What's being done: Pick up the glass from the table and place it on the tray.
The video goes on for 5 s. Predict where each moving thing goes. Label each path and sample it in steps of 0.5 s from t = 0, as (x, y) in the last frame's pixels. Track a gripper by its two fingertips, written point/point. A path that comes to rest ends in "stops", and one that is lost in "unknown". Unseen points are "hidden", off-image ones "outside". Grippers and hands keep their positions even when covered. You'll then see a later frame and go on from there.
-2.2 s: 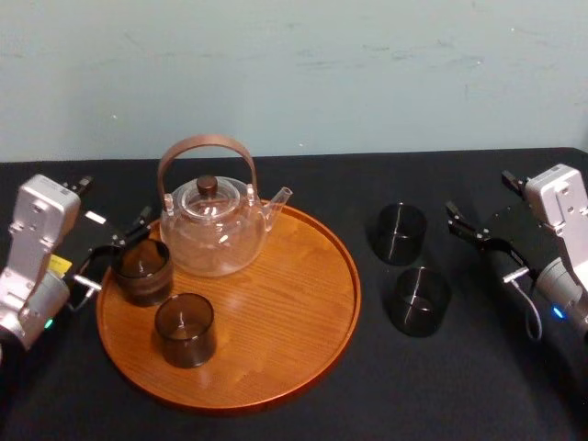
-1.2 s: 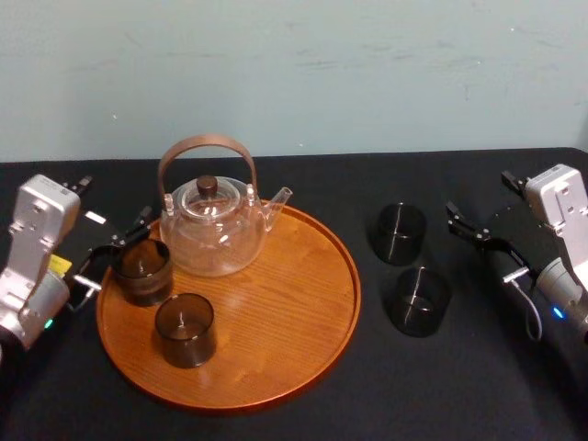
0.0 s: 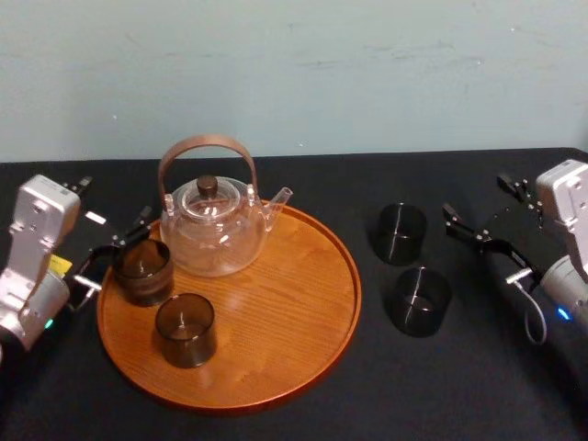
robot's right gripper: (449, 205)/(500, 178) (437, 230)/(487, 202) (415, 270)/(462, 238) (414, 285)/(459, 255) (410, 297)/(455, 268) (407, 304)/(451, 275) (406, 310)/(448, 282) (403, 313)/(444, 285) (397, 311)/(438, 284) (393, 310)/(434, 283) (395, 308)/(432, 283)

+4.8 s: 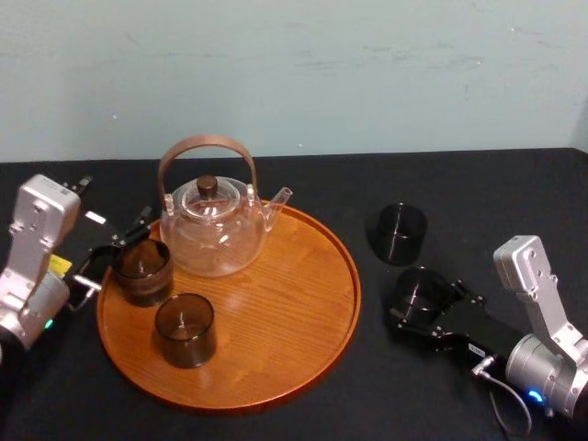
smoky glass cup: (419, 301) (420, 300) (405, 292) (348, 295) (311, 308) (274, 321) stops
robot's right gripper: (393, 310)/(434, 283) (395, 308)/(432, 283) (378, 300)/(415, 272) (321, 307)/(355, 273) (268, 326)/(300, 289) (249, 337)/(279, 298) (248, 339)/(278, 301) (248, 340)/(280, 299) (248, 337)/(282, 294) (258, 311)/(293, 264) (317, 292)/(355, 251)

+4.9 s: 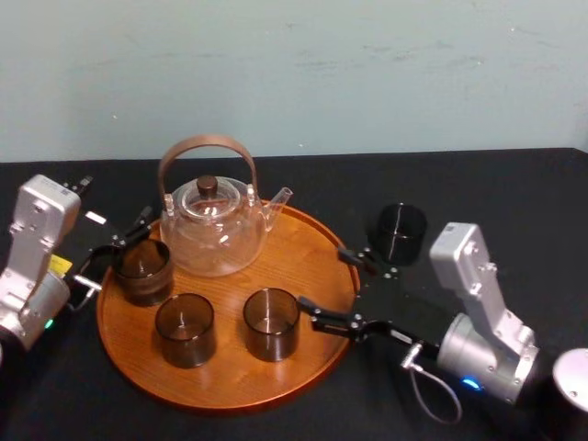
smoky glass cup: (400, 234) (400, 234) (400, 234) (400, 234) (400, 234) (400, 234) (400, 233) (400, 233) (401, 229) (386, 219) (351, 224)
robot's right gripper: (303, 295)/(341, 252) (391, 274)/(434, 243) (424, 262)/(469, 240) (404, 246)/(447, 226) (389, 239)/(431, 219) (379, 234)/(419, 214) (377, 233)/(416, 213) (379, 232)/(415, 214) (380, 230)/(416, 211) (362, 222)/(399, 197) (326, 230)/(360, 201)

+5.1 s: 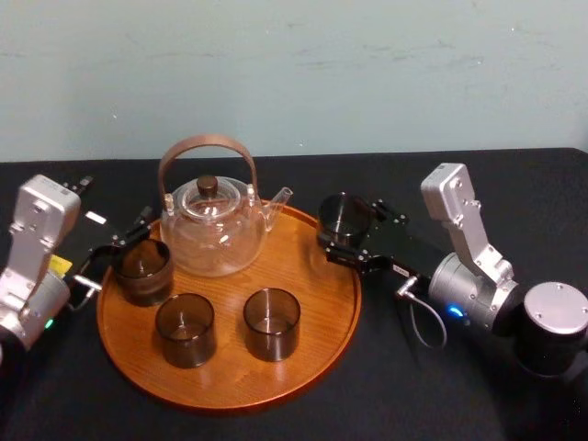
smoky glass cup: (344, 225) (323, 227) (311, 241) (308, 248) stops
robot's right gripper: (320, 232)/(354, 202) (299, 234)/(333, 205) (288, 246)/(320, 217) (287, 254)/(318, 225) (287, 254)/(319, 225) (287, 253)/(319, 225) (287, 253)/(319, 225) (286, 255)/(321, 223) (286, 255)/(321, 223) (287, 255)/(322, 224) (290, 244)/(326, 212)

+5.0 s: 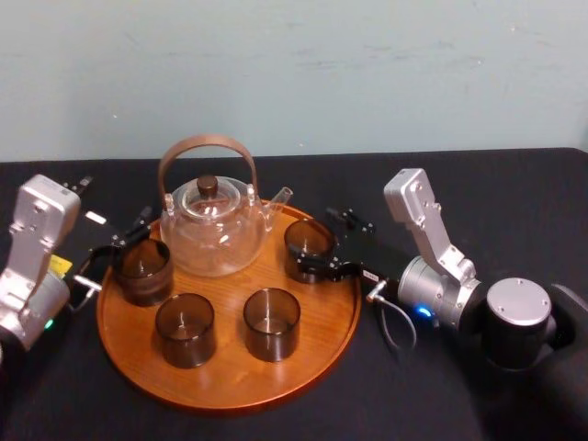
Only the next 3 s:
robot's right gripper: (290, 244)/(326, 212) (299, 223)/(337, 190) (317, 208)/(357, 174) (361, 202)/(404, 169) (402, 205)/(448, 177) (404, 221)/(450, 194) (402, 230)/(447, 204)

